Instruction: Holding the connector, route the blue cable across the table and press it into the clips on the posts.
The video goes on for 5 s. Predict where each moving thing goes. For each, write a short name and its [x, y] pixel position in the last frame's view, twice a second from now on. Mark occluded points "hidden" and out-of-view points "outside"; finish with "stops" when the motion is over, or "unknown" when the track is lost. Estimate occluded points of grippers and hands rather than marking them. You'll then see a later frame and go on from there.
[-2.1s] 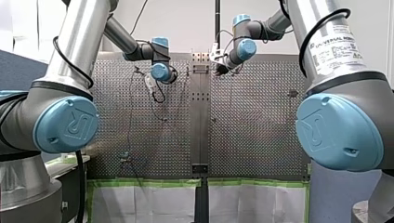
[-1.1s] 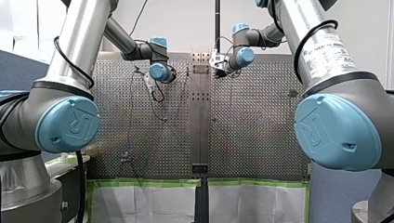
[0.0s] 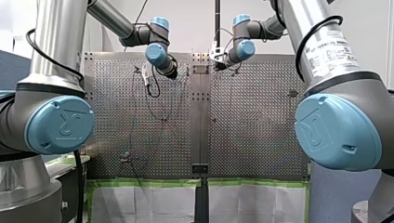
robot's left gripper: [175, 73] [183, 63] [195, 63] [201, 69] [202, 61] [206, 67] [203, 73] [200, 74] [201, 73] [200, 81] [200, 89]
robot's right gripper: [216, 67] [216, 66] [217, 67] [218, 70] [220, 73] [221, 74] [221, 74] [221, 73] [221, 73] [220, 78] [223, 91]

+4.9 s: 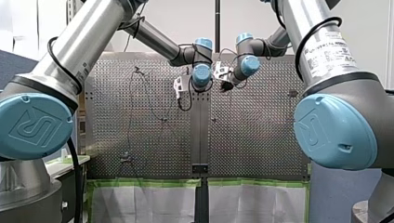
blue cable with connector: [156, 113] [157, 114] [158, 115] [160, 116] [161, 116] stops
robot's left gripper: [201, 87] [199, 96] [200, 107] [201, 126] [205, 120] [206, 122] [205, 120] [206, 123] [202, 120] stops
robot's right gripper: [222, 88] [226, 101] [231, 112] [230, 113] [231, 121] [232, 119] [235, 118] [237, 125] [238, 119] stops

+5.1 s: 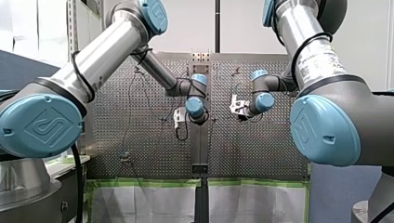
robot's left gripper: [202, 119] [210, 116] [218, 113] [224, 116] [229, 117] [230, 119] [231, 119] [236, 125] [235, 124] [227, 121] [226, 122]

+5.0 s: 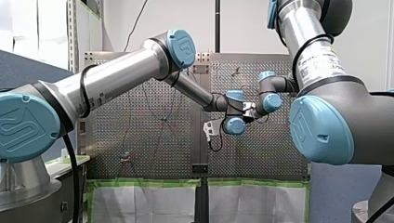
blue cable with connector: [165, 117] [165, 117] [165, 116] [167, 114] [169, 111] [171, 107] [172, 104] [173, 102] stops
robot's left gripper: [226, 123] [228, 126] [229, 121] [228, 112] [226, 103] [223, 85] [227, 74] [228, 72] [228, 70] [225, 75] [226, 74]
robot's right gripper: [243, 120] [243, 120] [245, 119] [244, 105] [245, 92] [249, 81] [250, 79] [250, 69] stops

